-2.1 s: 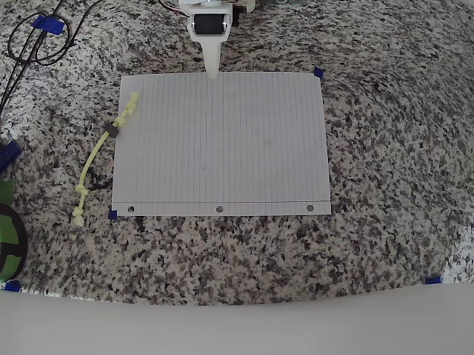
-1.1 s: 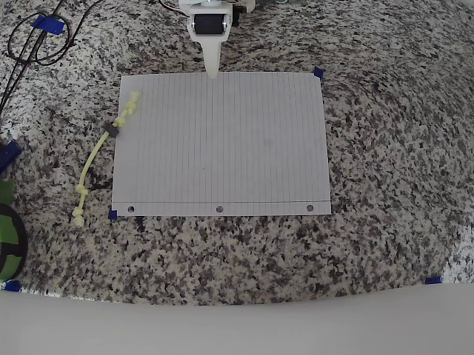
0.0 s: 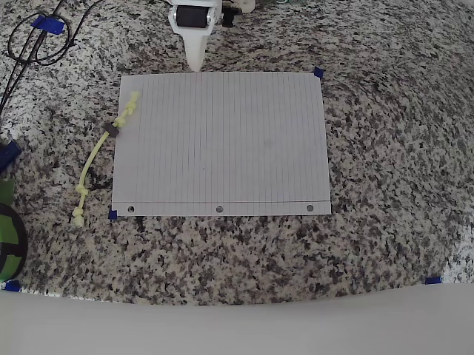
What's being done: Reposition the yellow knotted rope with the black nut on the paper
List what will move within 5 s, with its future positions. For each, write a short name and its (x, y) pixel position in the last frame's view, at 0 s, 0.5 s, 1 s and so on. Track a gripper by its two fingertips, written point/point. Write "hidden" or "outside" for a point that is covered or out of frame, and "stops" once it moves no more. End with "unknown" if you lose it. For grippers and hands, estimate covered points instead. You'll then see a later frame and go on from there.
white gripper with green pads: (196, 70)/(196, 72) (162, 74)/(167, 77) (129, 87)/(137, 91) (117, 100)/(136, 112) (113, 106)/(131, 115) (118, 109)/(138, 116) (118, 112)/(138, 118) (123, 108)/(141, 113) (122, 108)/(142, 114) (119, 109)/(143, 117) (115, 107)/(138, 115)

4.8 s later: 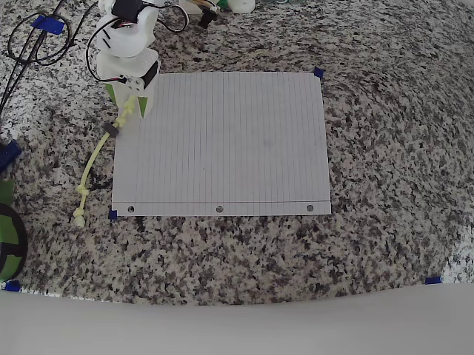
yellow knotted rope with black nut: (101, 155) (98, 138) (94, 121) (101, 103) (140, 100) (167, 113) (181, 119) (190, 120) (199, 121) (208, 132) (208, 132)
white gripper with green pads: (118, 109)/(144, 118) (111, 103)/(130, 110) (105, 97)/(116, 102) (107, 87)/(112, 91) (156, 81)/(163, 86) (200, 92)/(212, 98) (224, 99)/(238, 104) (240, 100)/(255, 105) (256, 101)/(271, 106) (257, 106)/(276, 110) (204, 114)/(213, 126)

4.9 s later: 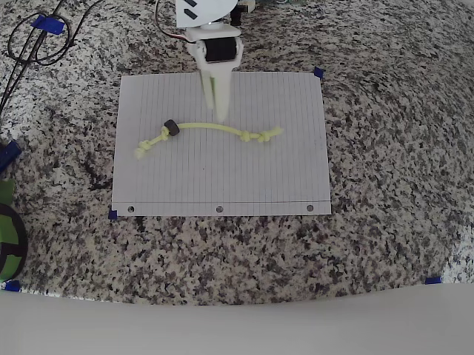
yellow knotted rope with black nut: (208, 132) (208, 132) (208, 132) (208, 132) (208, 132) (208, 132) (207, 132) (149, 135) (95, 103) (114, 92) (140, 89)
white gripper with green pads: (211, 109)/(221, 121) (174, 135)/(177, 145) (157, 140)/(161, 149) (144, 144)/(149, 153) (146, 145)/(153, 156) (145, 145)/(151, 154) (145, 146)/(149, 153) (91, 129)/(93, 135) (56, 85)/(62, 91) (84, 72)/(97, 75) (121, 71)/(140, 72)

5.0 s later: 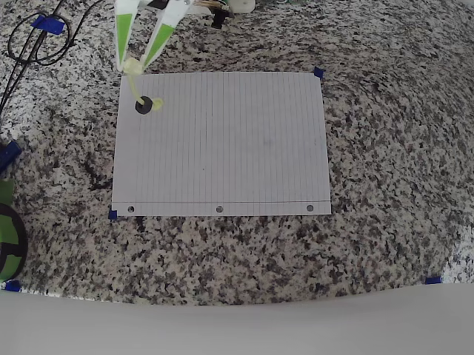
yellow knotted rope with black nut: (140, 89) (121, 79) (163, 87) (193, 93) (204, 100) (211, 107) stops
white gripper with green pads: (121, 71)/(140, 72) (97, 54)/(115, 57) (168, 71)/(186, 72) (225, 85)/(240, 82) (250, 89)/(263, 85) (245, 90)/(261, 86) (217, 89)/(233, 87) (186, 73)/(196, 76) (161, 70)/(166, 74) (155, 79)/(159, 82) (163, 78)/(166, 81)

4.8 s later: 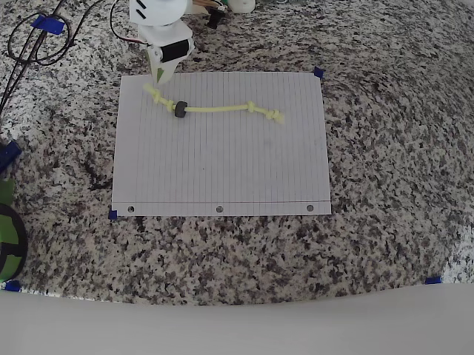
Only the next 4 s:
white gripper with green pads: (156, 83)/(159, 85) (173, 72)/(177, 74) (191, 64)/(194, 66) (204, 69)/(204, 71) stops

